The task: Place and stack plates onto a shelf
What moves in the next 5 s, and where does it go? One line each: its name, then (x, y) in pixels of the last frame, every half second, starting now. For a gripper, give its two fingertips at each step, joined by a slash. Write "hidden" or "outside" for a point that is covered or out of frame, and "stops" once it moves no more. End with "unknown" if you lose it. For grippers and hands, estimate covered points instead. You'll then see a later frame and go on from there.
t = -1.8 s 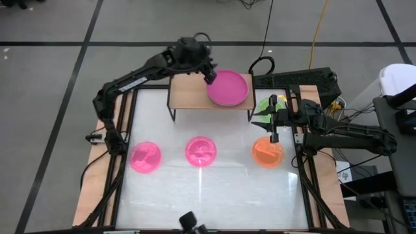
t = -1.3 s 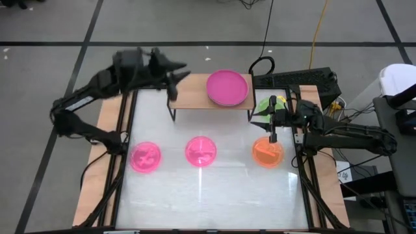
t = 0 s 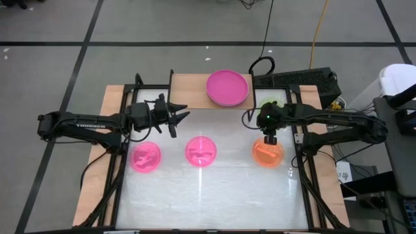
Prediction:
translucent green plate: (272, 110) (272, 110) (272, 110) (272, 110) (271, 109) (271, 109) (273, 108) (277, 106) (274, 95) (264, 78) (229, 76)
robot's right gripper: (260, 129)/(261, 124) (265, 119)/(267, 115) (265, 121)/(267, 117) (265, 121)/(267, 117) (267, 122)/(269, 118) (270, 123)/(273, 119) (271, 123)/(273, 121) (271, 116)/(271, 116) (268, 102)/(268, 102) (260, 86)/(260, 86) (227, 86)/(227, 86)

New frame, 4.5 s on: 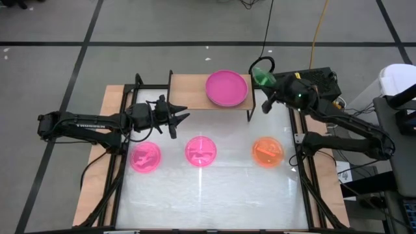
translucent green plate: (264, 78) (229, 76) (209, 79) (190, 83) (188, 90) (188, 95) stops
robot's left gripper: (188, 108)/(190, 113) (184, 104)/(186, 110) (164, 103)/(167, 109) (158, 101)/(162, 106) (158, 101)/(162, 106) (159, 101)/(163, 106) (169, 108)/(173, 113) (191, 124)/(194, 130) (202, 150)/(202, 157) (206, 165)/(206, 172) (203, 163)/(203, 169)
robot's right gripper: (260, 86)/(260, 86) (227, 86)/(227, 86) (198, 86)/(198, 86) (189, 95)/(189, 95) (188, 96)/(188, 95) (190, 103)/(190, 100) (208, 117)/(208, 115) (237, 121)/(237, 118) (249, 121)/(250, 118) (253, 121)/(253, 119) (255, 125)/(254, 123)

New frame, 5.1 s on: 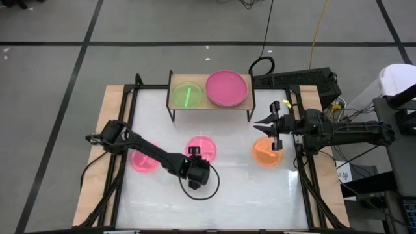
translucent pink plate: (201, 151) (202, 146) (205, 136) (196, 110) (187, 84) (185, 89) (189, 94) (190, 90) (190, 90) (189, 92) (188, 94)
robot's left gripper: (203, 161)/(203, 168) (202, 165)/(202, 165) (205, 151)/(205, 151) (188, 116)/(188, 116) (191, 96)/(191, 96) (190, 102)/(190, 102) (192, 105)/(192, 105) (193, 104)/(193, 104) (194, 103)/(194, 104) (195, 99)/(196, 103) (195, 102)/(197, 106)

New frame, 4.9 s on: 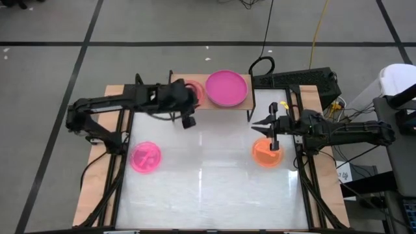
translucent orange plate: (268, 152) (268, 152) (268, 152) (268, 152) (267, 152) (267, 150) (257, 147) (218, 124) (197, 97) (189, 94) (189, 94)
robot's left gripper: (198, 99)/(199, 104) (190, 116)/(191, 120) (184, 126)/(184, 130) (184, 126)/(185, 130) (184, 128)/(185, 132) (184, 128)/(185, 132) (184, 128)/(185, 132) (184, 124)/(184, 128) (174, 114)/(175, 118) stops
robot's right gripper: (252, 126)/(252, 124) (249, 123)/(250, 121) (242, 139)/(242, 137) (257, 158)/(257, 156) (263, 170)/(263, 168) (265, 164)/(265, 162) (261, 163)/(261, 163) (219, 138)/(219, 138) (197, 110)/(197, 110) (188, 108)/(188, 108) (188, 107)/(188, 105)

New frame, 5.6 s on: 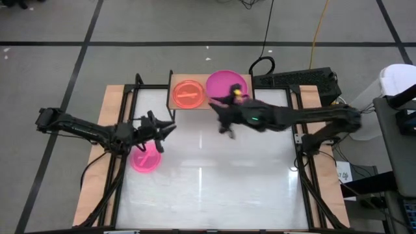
translucent pink plate: (146, 157) (146, 157) (146, 157) (146, 157) (146, 155) (151, 143) (166, 122) (181, 102) (190, 90) (189, 91) (189, 93)
robot's left gripper: (175, 122)/(177, 126) (171, 134)/(173, 138) (160, 158)/(162, 161) (158, 161)/(161, 164) (155, 160)/(158, 163) (156, 154)/(156, 154) (182, 126)/(182, 126) (184, 106)/(184, 106) (187, 103)/(187, 103) (187, 105)/(187, 105) (185, 101)/(185, 105)
robot's right gripper: (209, 101)/(211, 97) (243, 129)/(244, 124) (245, 135)/(246, 129) stops

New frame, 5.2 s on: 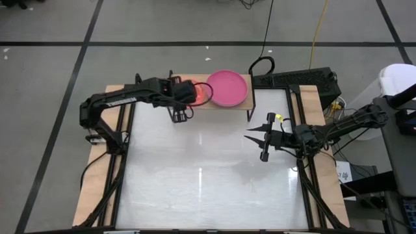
robot's left gripper: (183, 98)/(184, 102) (170, 94)/(171, 99) (154, 102)/(155, 107) (157, 113)/(159, 117) (160, 122)/(161, 125) (163, 128)/(163, 128) (162, 128)/(162, 128) (162, 127)/(162, 127) (160, 124)/(160, 124) stops
robot's right gripper: (245, 135)/(246, 130) (258, 129)/(259, 124) (285, 122)/(286, 117) (273, 132)/(273, 127) (265, 136)/(266, 132) (262, 140)/(262, 135) (261, 142)/(261, 137) stops

